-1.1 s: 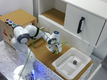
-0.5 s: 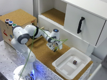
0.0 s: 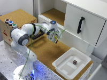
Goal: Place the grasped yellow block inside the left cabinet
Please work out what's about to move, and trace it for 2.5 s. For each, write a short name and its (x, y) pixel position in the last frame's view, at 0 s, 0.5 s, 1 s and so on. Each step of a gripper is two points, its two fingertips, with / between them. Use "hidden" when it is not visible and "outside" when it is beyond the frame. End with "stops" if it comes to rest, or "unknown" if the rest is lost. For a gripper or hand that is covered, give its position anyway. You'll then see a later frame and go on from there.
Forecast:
yellow block: (56, 38) (54, 27) (55, 23) (57, 21) (58, 21) (59, 21)
gripper: (57, 37)/(55, 36) (55, 26)/(53, 25) (56, 21)/(54, 20) (59, 20)/(57, 19) (60, 20)/(57, 19) (59, 19)/(54, 17)

